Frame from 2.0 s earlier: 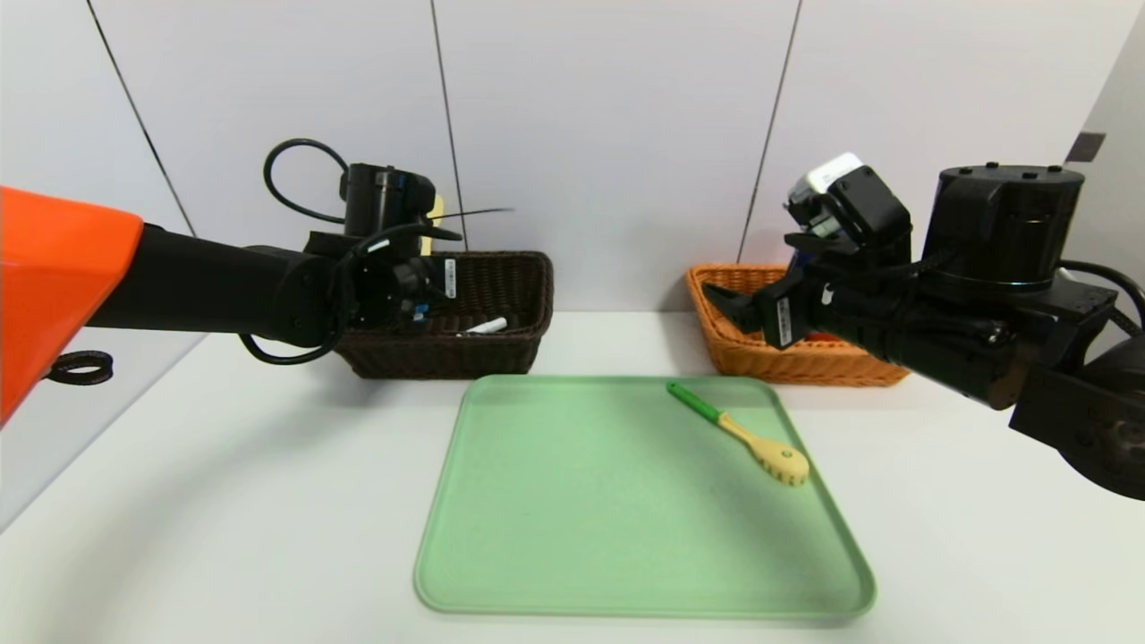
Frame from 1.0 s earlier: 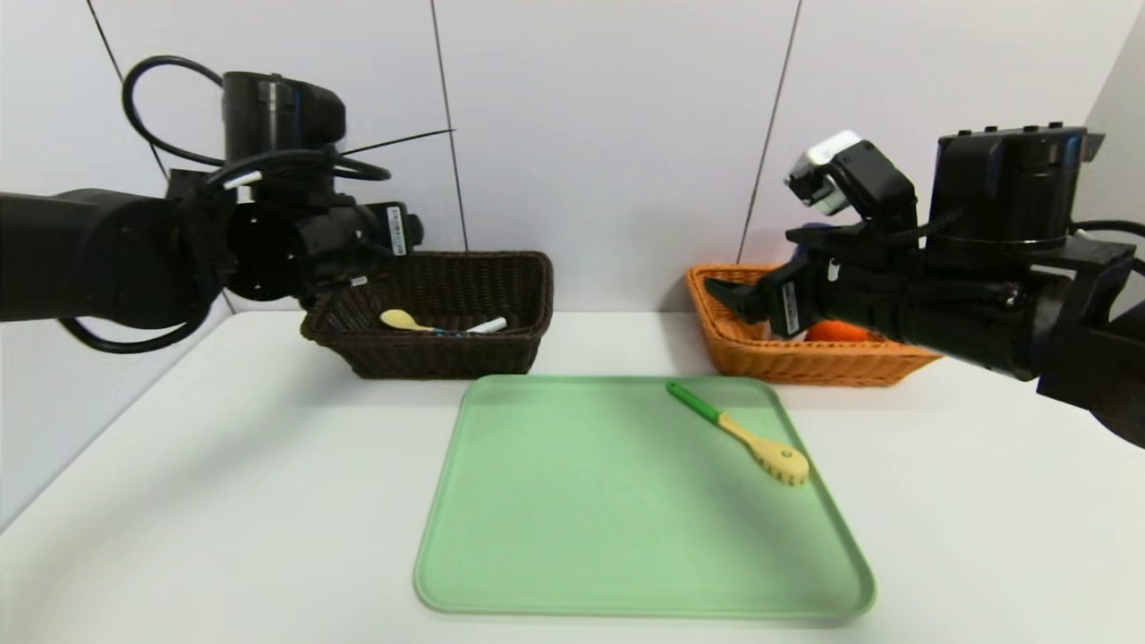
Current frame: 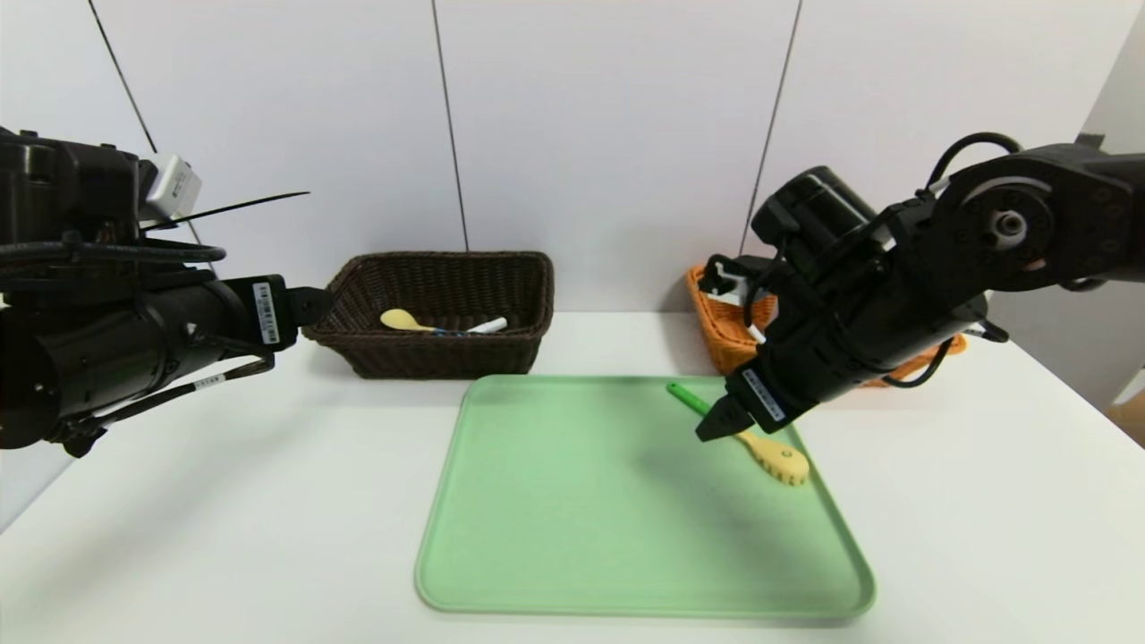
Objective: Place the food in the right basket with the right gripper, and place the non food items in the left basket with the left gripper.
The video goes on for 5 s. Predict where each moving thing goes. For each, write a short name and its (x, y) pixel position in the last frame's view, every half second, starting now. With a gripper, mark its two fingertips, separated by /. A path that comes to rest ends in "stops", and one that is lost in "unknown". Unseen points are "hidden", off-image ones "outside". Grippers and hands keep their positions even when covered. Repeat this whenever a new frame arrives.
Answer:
wooden pasta server with green handle: (744, 437) (744, 437) (744, 437) (744, 437) (744, 437) (741, 437) (717, 427) (635, 339) (552, 252) (493, 209) (480, 258)
robot's left gripper: (208, 311)/(323, 298) (193, 321)/(310, 306) (189, 323)/(306, 307) (190, 333)/(306, 317) (186, 333)/(303, 317) (178, 332)/(296, 315) (177, 331)/(295, 314) (169, 333)/(289, 316) (161, 343)/(283, 325) (162, 360)/(283, 342) (166, 361)/(286, 342)
robot's right gripper: (711, 435)/(776, 390) (697, 436)/(758, 401) (689, 434)/(747, 402) (688, 444)/(747, 411) (695, 454)/(752, 421) (712, 442)/(734, 429) (709, 420)/(712, 418) (599, 270)/(603, 267) (511, 183)/(516, 181) (494, 205)/(498, 203) (493, 247)/(497, 246)

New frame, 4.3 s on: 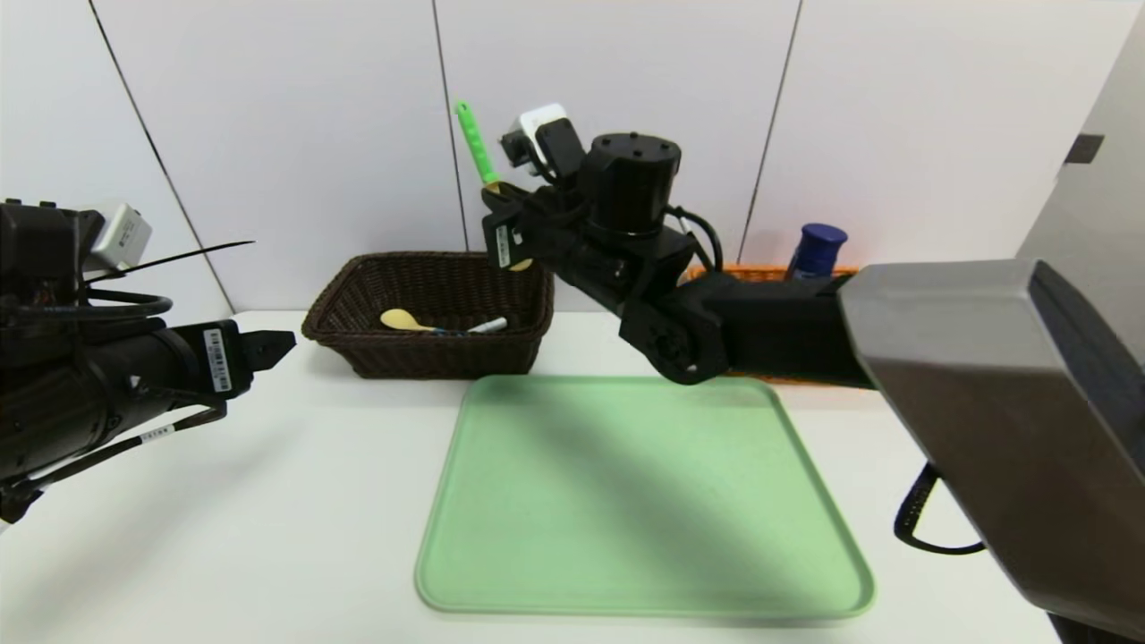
wooden pasta server with green handle: (497, 193) (485, 242) (472, 290) (461, 329) stops
robot's left gripper: (162, 358)/(283, 340) (165, 361)/(286, 342) (166, 361)/(285, 342) (164, 327)/(282, 304) (152, 290)/(269, 263) (125, 263)/(244, 232) (97, 301)/(227, 282) (25, 354)/(169, 335) outside/(78, 453) outside/(16, 551) outside/(0, 640)
robot's right gripper: (494, 190)/(498, 188) (493, 239)/(497, 237) (482, 261)/(509, 246) (495, 230)/(548, 201) (628, 161)/(703, 122) (875, 190)/(984, 154) (962, 265)/(1090, 238) (1008, 345)/(1143, 315) (1095, 444)/outside outside outside

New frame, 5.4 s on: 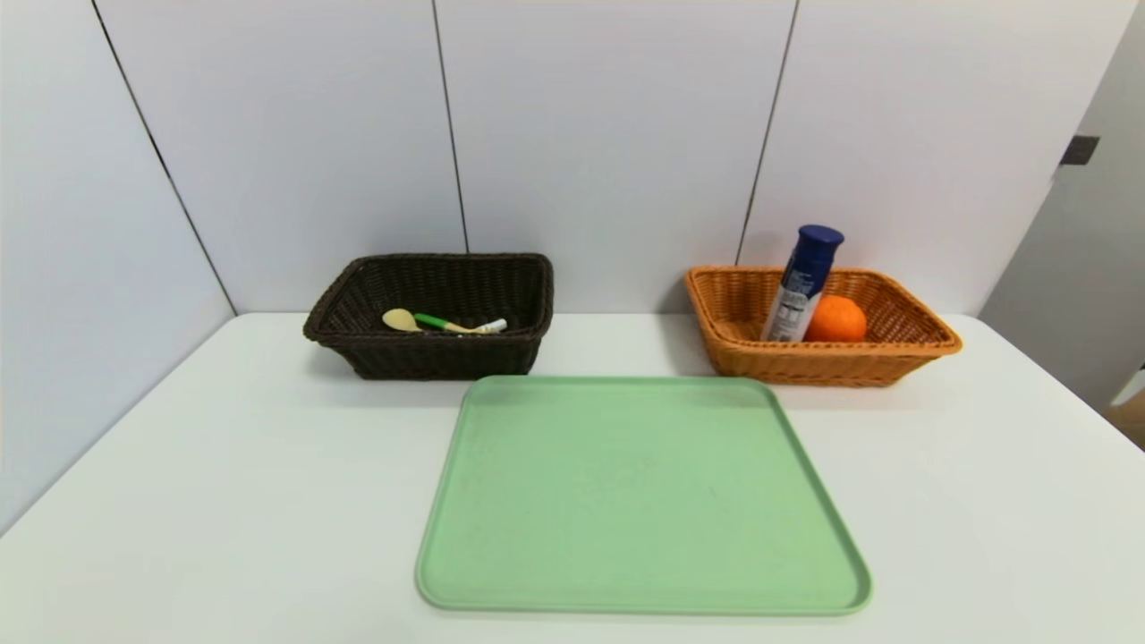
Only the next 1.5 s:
robot's left gripper: outside/(1, 642) outside outside outside

